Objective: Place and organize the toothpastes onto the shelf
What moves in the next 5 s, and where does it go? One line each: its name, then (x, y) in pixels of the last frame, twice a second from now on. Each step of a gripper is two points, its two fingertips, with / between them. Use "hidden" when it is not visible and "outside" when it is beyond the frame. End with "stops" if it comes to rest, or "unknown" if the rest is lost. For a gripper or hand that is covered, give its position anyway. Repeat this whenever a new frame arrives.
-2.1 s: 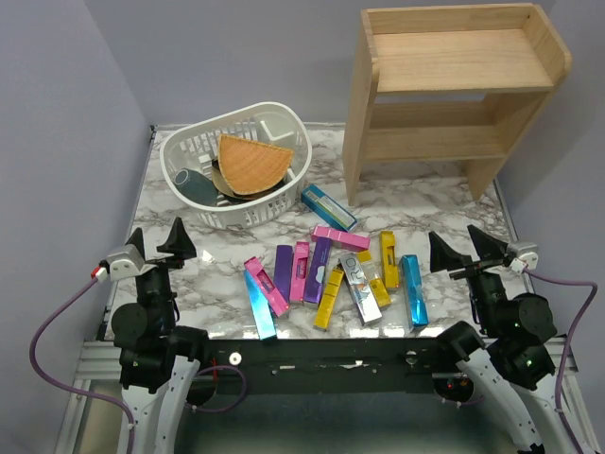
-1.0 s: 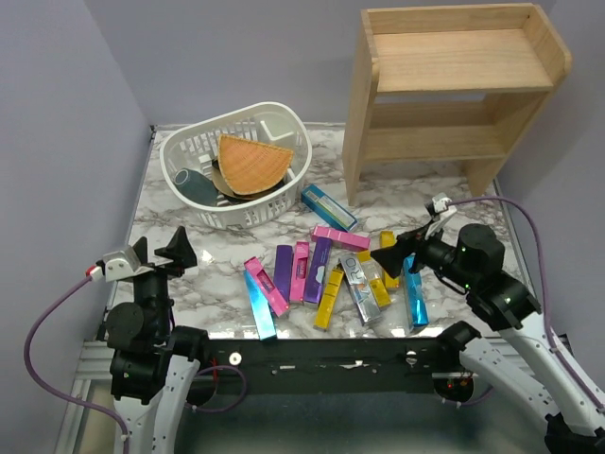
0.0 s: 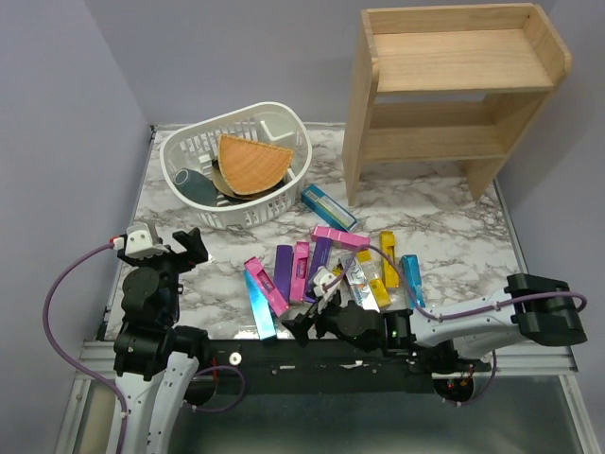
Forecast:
pink toothpaste box: (267, 287) (267, 287) (267, 287) (266, 283) (264, 277) (320, 233) (386, 205) (406, 171) (390, 139) (377, 131) (372, 134)
robot's left gripper: (161, 237)/(196, 227) (161, 237)/(196, 228) (161, 237)/(196, 228) (161, 237)/(196, 228) (161, 237)/(196, 228) (161, 237)/(196, 228) (171, 216)/(206, 208) (190, 183)/(224, 178) (188, 185)/(223, 181) (184, 184)/(220, 180) (182, 186)/(218, 181)
robot's right gripper: (283, 318)/(305, 292) (267, 318)/(291, 294) (268, 318)/(286, 300) (271, 312)/(283, 300) (275, 301)/(286, 291) (324, 260)/(337, 254) (386, 232)/(400, 230) (403, 201)/(418, 200) (383, 164)/(397, 163) (372, 157)/(385, 156) (370, 153)/(389, 151)

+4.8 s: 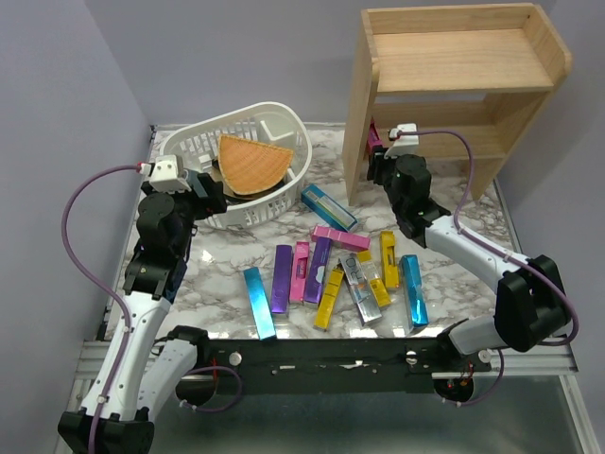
robot's left gripper: (185, 185)/(220, 181) (183, 186)/(218, 181) (184, 187)/(219, 182) (184, 187)/(219, 182) (184, 188)/(219, 183) (185, 190)/(220, 185) (185, 190)/(220, 185) (187, 191)/(221, 186) (194, 191)/(228, 188) (202, 196)/(235, 195) (207, 199)/(240, 198)
robot's right gripper: (370, 155)/(387, 153) (372, 154)/(390, 153) (370, 152)/(383, 151) (363, 151)/(380, 151) (378, 142)/(394, 145) (380, 145)/(390, 151) (370, 139)/(379, 144) (383, 144)/(398, 149) (371, 214)/(389, 216) (356, 229)/(376, 228) (348, 239)/(368, 238)

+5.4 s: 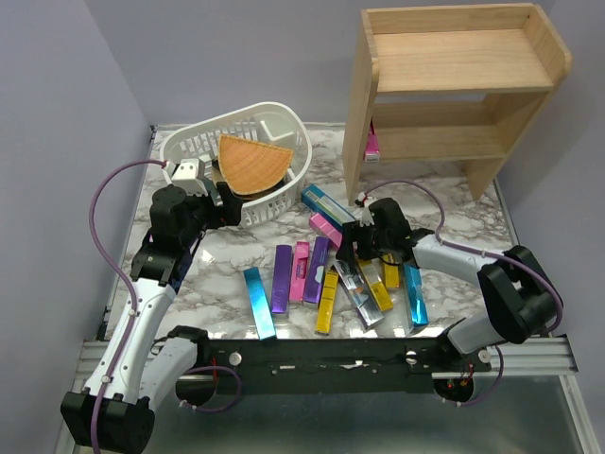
pink toothpaste box: (334, 236) (333, 236) (334, 233) (338, 226) (341, 224) (341, 223) (340, 221) (326, 222) (309, 217) (305, 214) (315, 211)
robot's left gripper: (210, 200)/(242, 199) (212, 201)/(243, 201) (220, 203)/(250, 203) (278, 209)/(302, 207) (313, 211)/(336, 205) (325, 207)/(342, 199) (330, 204)/(337, 200) (322, 208)/(328, 204) (292, 198)/(296, 196) (291, 193)/(293, 191) (302, 189)/(303, 188)
robot's right gripper: (336, 257)/(355, 252) (336, 255)/(353, 250) (338, 254)/(347, 250) (345, 246)/(354, 242) (345, 246)/(354, 242) (343, 247)/(351, 243) (342, 245)/(351, 241) (334, 249)/(354, 239) (336, 246)/(347, 235) (331, 247)/(334, 235) (331, 242)/(330, 231)

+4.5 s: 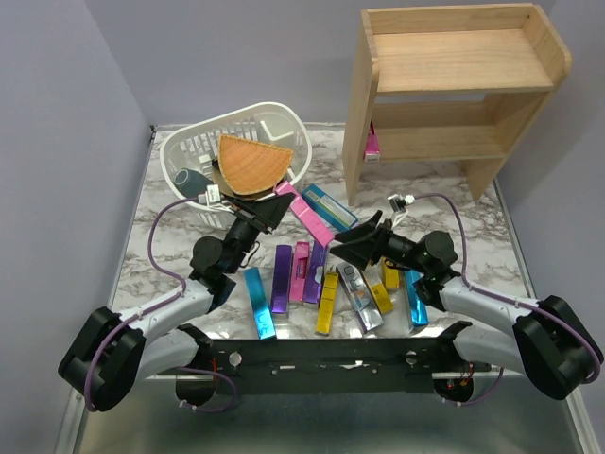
pink toothpaste box: (304, 214) (315, 211) (317, 212) (327, 213) (378, 185) (387, 164) (388, 144) (389, 124) (387, 128) stops
robot's left gripper: (290, 193)/(292, 191) (301, 189)/(302, 188) (306, 191)/(307, 190) (295, 190)/(304, 190) (220, 169)/(254, 165) (208, 187)/(244, 186) (196, 187)/(234, 186) (187, 187)/(225, 185) (189, 187)/(228, 185) stops
robot's right gripper: (331, 248)/(334, 236) (331, 242)/(330, 231) (332, 239)/(331, 233) (339, 240)/(342, 233) (380, 208)/(392, 206) (401, 174)/(416, 173) (394, 153)/(407, 152) (385, 147)/(398, 146) (383, 145)/(399, 144) (401, 130)/(419, 132) (398, 138)/(411, 143)

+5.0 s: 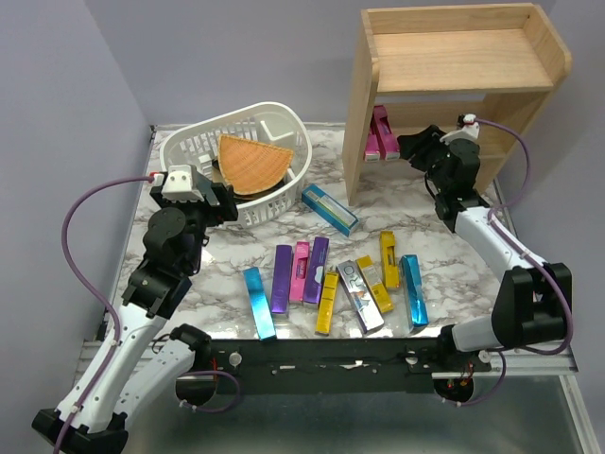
robot's left gripper: (192, 187)/(230, 185) (194, 187)/(231, 185) (195, 186)/(232, 185) (195, 186)/(232, 185) (209, 188)/(245, 189) (263, 210)/(294, 212) (299, 228)/(321, 229) (296, 242)/(310, 243) (295, 250)/(313, 250) (295, 257)/(312, 258) (296, 258)/(309, 258)
robot's right gripper: (398, 138)/(411, 143) (388, 135)/(398, 140) (383, 136)/(389, 139) (382, 137)/(392, 141) (399, 141)/(421, 148) (385, 210)/(406, 215) (374, 223)/(396, 225) (371, 225)/(392, 226) stops

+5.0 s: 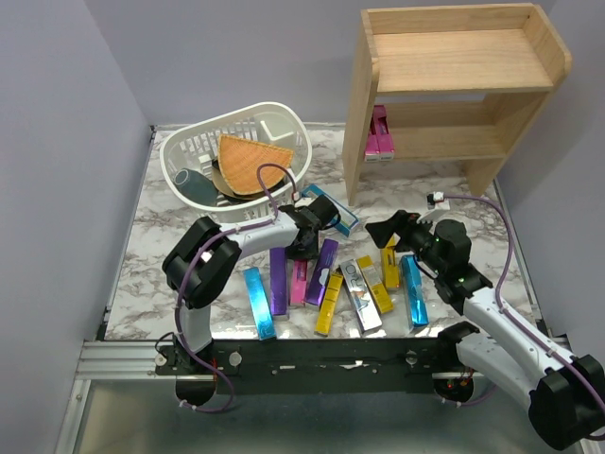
pink toothpaste box: (300, 275) (297, 256) (299, 246) (301, 240) (302, 239) (305, 235) (304, 237) (318, 231) (376, 210) (420, 174) (426, 134)
robot's left gripper: (296, 258)/(308, 258) (292, 238)/(305, 236) (287, 223)/(300, 218) (289, 221)/(301, 215) (290, 220)/(302, 214) (292, 217)/(304, 211) (277, 212)/(302, 198) (214, 174)/(249, 162) (189, 178)/(227, 169) (183, 177)/(222, 168) (182, 179)/(220, 170)
robot's right gripper: (368, 225)/(389, 224) (345, 239)/(363, 230) (321, 261)/(339, 242) (303, 271)/(326, 248) (299, 266)/(320, 247) (304, 257)/(316, 247) (305, 257)/(317, 248) (325, 253)/(337, 245) (384, 233)/(398, 229) (422, 199)/(438, 199) (427, 150)/(442, 150)

